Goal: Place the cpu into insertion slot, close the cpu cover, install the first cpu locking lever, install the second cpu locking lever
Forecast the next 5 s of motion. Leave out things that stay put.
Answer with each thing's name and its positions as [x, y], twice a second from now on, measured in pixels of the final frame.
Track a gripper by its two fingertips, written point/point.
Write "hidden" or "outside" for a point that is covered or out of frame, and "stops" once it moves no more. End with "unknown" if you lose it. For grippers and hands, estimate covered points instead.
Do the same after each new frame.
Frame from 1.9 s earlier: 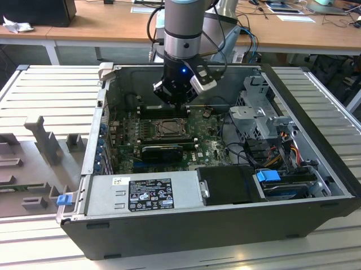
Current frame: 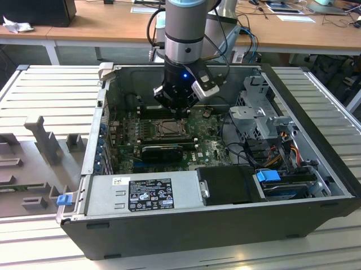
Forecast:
gripper: [178, 120]/[178, 120] [178, 121]/[178, 122] [178, 125]/[178, 125] [177, 128]/[177, 128] [177, 128]/[176, 128] [177, 130]/[177, 130] [177, 129]/[176, 129] [176, 130]/[175, 130] [172, 131]/[172, 131] [166, 132]/[166, 132] [165, 134]/[165, 134]

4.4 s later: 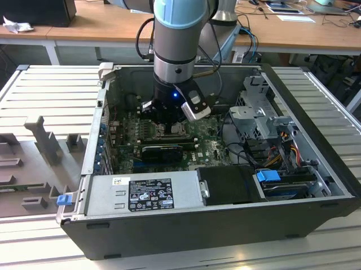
gripper: [167, 132]/[167, 132] [165, 134]/[165, 134] [163, 135]/[163, 135] [161, 136]/[161, 136] [159, 135]/[159, 135] [158, 137]/[157, 137] [156, 137]/[156, 137] [155, 137]/[155, 137] [155, 135]/[155, 135] [155, 132]/[155, 132] [155, 130]/[154, 130]

